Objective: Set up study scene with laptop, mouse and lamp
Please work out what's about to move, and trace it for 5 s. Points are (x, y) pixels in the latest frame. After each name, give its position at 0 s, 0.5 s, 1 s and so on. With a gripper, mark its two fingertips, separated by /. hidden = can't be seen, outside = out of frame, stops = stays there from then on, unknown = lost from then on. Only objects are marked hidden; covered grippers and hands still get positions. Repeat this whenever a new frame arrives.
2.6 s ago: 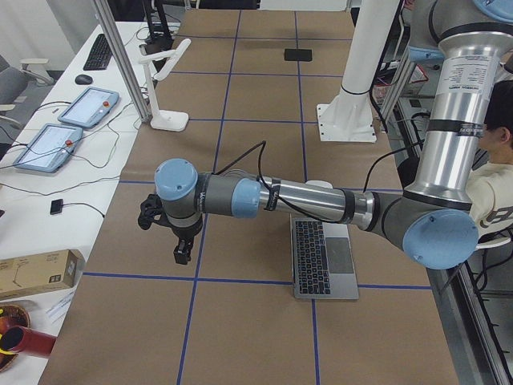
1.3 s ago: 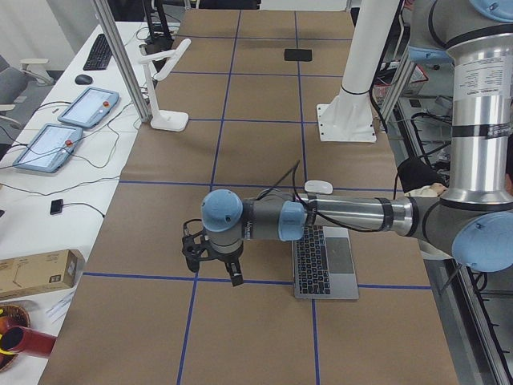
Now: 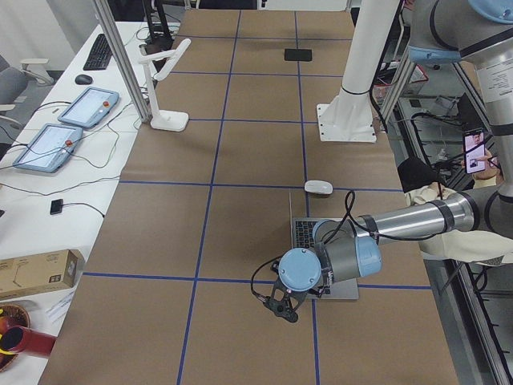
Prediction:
grey laptop: (322, 255) (322, 255) (322, 255) (322, 255) (322, 255) (321, 255) (319, 255) (308, 252) (299, 238) (280, 217) (254, 188)
robot's left gripper: (310, 290)/(283, 274) (308, 284)/(281, 271) (303, 276)/(275, 266) (299, 269)/(270, 261) (297, 262)/(270, 252) (296, 255)/(272, 246) (286, 250)/(281, 249) (284, 236)/(282, 235) (276, 216)/(275, 215) (258, 194)/(257, 194) (233, 163)/(232, 163)

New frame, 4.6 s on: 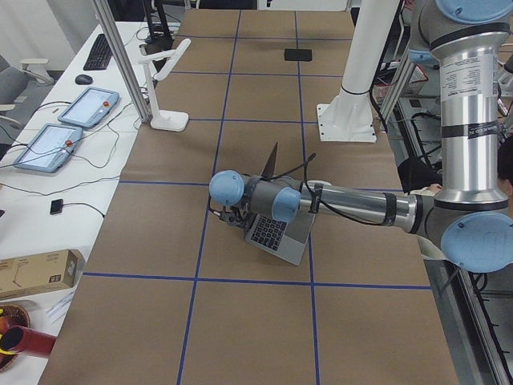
grey laptop: (277, 214) (250, 184) (239, 159) (233, 139) (233, 129) (227, 128) (223, 132) (218, 131) (213, 129) (208, 127) (203, 126)
robot's left gripper: (256, 191)/(254, 190) (230, 159)/(228, 158) (212, 127)/(211, 127) (213, 105)/(211, 105) (210, 96)/(208, 95) (207, 98)/(206, 98) (202, 102)/(200, 102) (195, 101)/(193, 101) (195, 99)/(194, 99) (187, 104)/(186, 103) (185, 104)/(184, 104)

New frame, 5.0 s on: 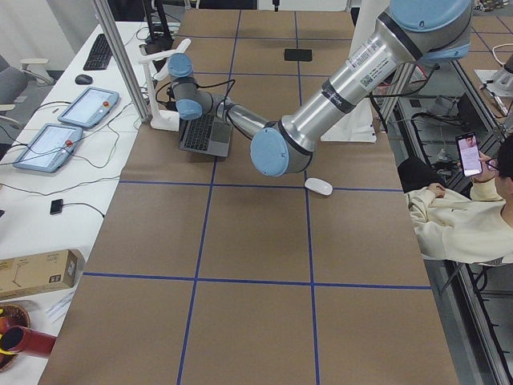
robot's left gripper: (185, 104)/(183, 104) (193, 108)/(192, 107) (188, 115)/(187, 114) (186, 115)/(183, 114) (190, 115)/(172, 105) (181, 126)/(162, 110) (181, 170)/(168, 148) (184, 226)/(179, 199) (183, 257)/(185, 227) (202, 260)/(205, 230) (208, 256)/(212, 226)
robot's right gripper: (276, 13)/(274, 6) (276, 13)/(274, 6) (276, 13)/(274, 7) (276, 13)/(274, 7) (276, 14)/(274, 7) (277, 15)/(275, 10) (278, 19)/(277, 14) (274, 19)/(274, 15) (277, 24)/(277, 22) (285, 33)/(286, 33) (291, 41)/(292, 40)

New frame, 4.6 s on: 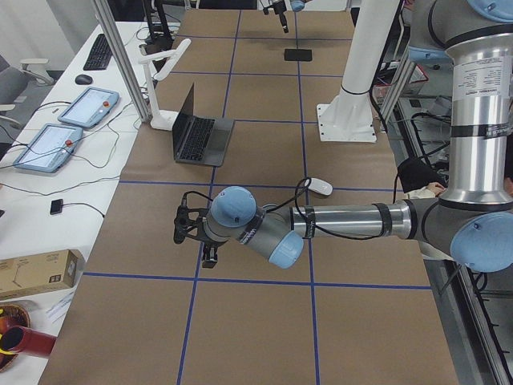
black mouse pad: (298, 55) (298, 55) (298, 55) (298, 55) (298, 55) (298, 55) (299, 56) (300, 57) (298, 56) (287, 53) (269, 54)
robot's left gripper: (204, 259)/(207, 229) (208, 256)/(212, 226) (208, 255)/(213, 226) (208, 255)/(213, 226) (208, 255)/(213, 225) (208, 255)/(213, 225) (208, 255)/(213, 225) (208, 255)/(213, 225) (209, 254)/(214, 224) (210, 255)/(215, 225) (212, 262)/(218, 232)
robot's right gripper: (286, 34)/(287, 34) (291, 42)/(292, 41) (292, 48)/(292, 47) (292, 52)/(292, 50) (291, 54)/(292, 51) (290, 55)/(291, 53) (291, 56)/(291, 54) (291, 56)/(291, 55) (289, 54)/(289, 54) (276, 40)/(276, 40) (253, 33)/(253, 33)

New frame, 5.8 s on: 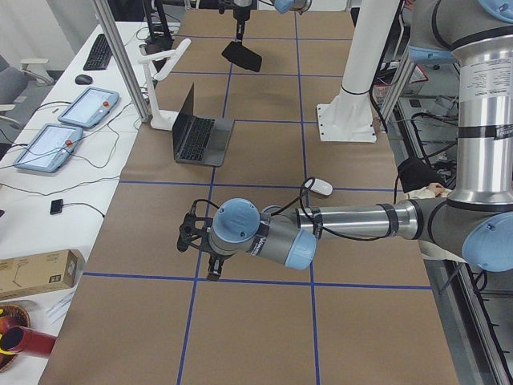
black mouse pad: (242, 56) (238, 71) (235, 85) (233, 91) stops
robot's left gripper: (212, 270)/(219, 239) (212, 269)/(219, 238) (212, 269)/(219, 238) (213, 271)/(219, 240) (217, 270)/(218, 240) (232, 242)/(232, 215) (252, 209)/(253, 185) (273, 186)/(275, 166) (289, 183)/(292, 165) (308, 187)/(312, 170) (316, 194)/(321, 178)
robot's right gripper: (240, 47)/(240, 47) (235, 56)/(235, 56) (230, 53)/(230, 51) (229, 53)/(229, 43) (233, 55)/(233, 44) (241, 57)/(241, 45) (253, 52)/(251, 40) (256, 44)/(252, 34) stops

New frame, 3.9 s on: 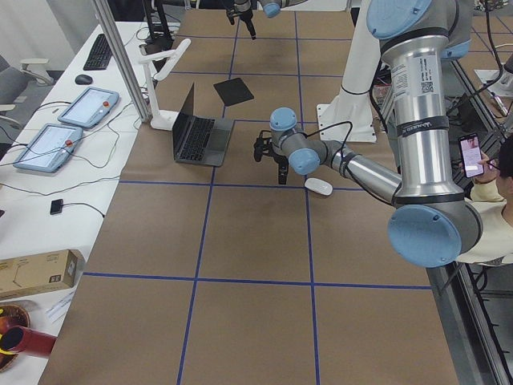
white computer mouse: (318, 187) (318, 187) (318, 187) (318, 186) (312, 174) (306, 162) (294, 144) (279, 122) (263, 100) (254, 91) (248, 88)
robot's left gripper: (285, 183)/(288, 164) (305, 185)/(309, 168) (315, 193)/(320, 177) (317, 196)/(323, 181) (318, 195)/(321, 185) (314, 180)/(317, 170) (293, 152)/(296, 141) (280, 122)/(282, 112) (267, 106)/(267, 96) (253, 96)/(252, 87) (245, 93)/(244, 84)
robot's right gripper: (254, 40)/(250, 31) (254, 40)/(249, 31) (254, 41)/(249, 32) (252, 42)/(248, 34) (252, 43)/(247, 34) (251, 40)/(246, 32) (248, 30)/(245, 23) (248, 23)/(245, 17) stops

